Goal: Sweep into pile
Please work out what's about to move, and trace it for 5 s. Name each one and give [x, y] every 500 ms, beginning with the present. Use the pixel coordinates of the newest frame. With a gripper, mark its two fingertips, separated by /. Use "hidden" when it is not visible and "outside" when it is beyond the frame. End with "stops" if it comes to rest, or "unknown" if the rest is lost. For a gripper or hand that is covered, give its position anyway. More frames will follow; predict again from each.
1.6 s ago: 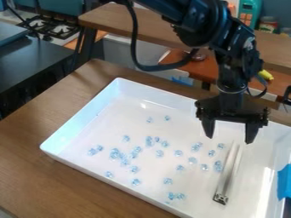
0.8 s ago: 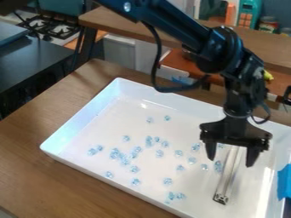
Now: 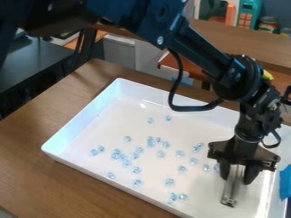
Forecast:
silver metal bar: [235, 176] [226, 174] [212, 169] [184, 163] [139, 158] [104, 150] [113, 150] [157, 153] [205, 151] [234, 150] [228, 151]
translucent blue beads: [157, 159] [156, 159] [153, 158] [145, 156] [127, 154] [109, 152] [105, 151] [110, 150] stops
black robot gripper: [225, 179]/[246, 184] [216, 176]/[236, 180] [203, 171]/[220, 175] [176, 162]/[192, 168] [132, 157]/[147, 164] [96, 148]/[111, 155] [105, 148]/[122, 155] [148, 152]/[167, 157] [196, 152]/[215, 157] [224, 152]/[243, 155] [219, 153]/[237, 155]

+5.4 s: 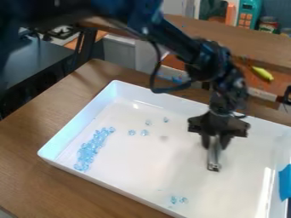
silver metal bar: [215, 145] [175, 133] [142, 130] [114, 134] [98, 143] [117, 154] [151, 163] [185, 173] [197, 178] [174, 177] [188, 175]
translucent blue beads: [109, 150] [107, 149] [103, 149] [96, 151] [89, 155] [88, 157] stops
black robot gripper: [206, 148]/[224, 149] [167, 138]/[183, 137] [135, 136]/[150, 134] [107, 140]/[123, 137] [90, 150]/[107, 145] [110, 160]/[127, 156] [143, 168]/[161, 166] [177, 177]/[195, 176] [188, 181]/[207, 182] [166, 180]/[185, 181] [180, 178]/[199, 179]

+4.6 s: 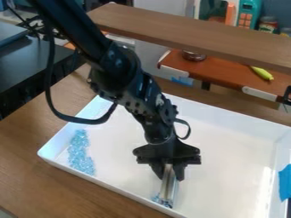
silver metal bar: [170, 177] [193, 175] [204, 175] [196, 177] [187, 180] [170, 176] [147, 168] [124, 159] [101, 150] [104, 142] [140, 142]
translucent blue beads: [86, 157] [87, 157] [87, 157] [87, 157] [87, 157] [85, 156] [83, 155] [81, 155] [76, 153] [71, 155] [70, 158]
black robot gripper: [161, 179]/[180, 181] [185, 178]/[204, 179] [195, 178]/[215, 179] [187, 180]/[207, 182] [179, 183]/[198, 186] [162, 179]/[180, 183] [139, 170]/[156, 175] [116, 161]/[133, 167] [95, 150]/[110, 157] [98, 143]/[113, 149] [132, 146]/[149, 150]

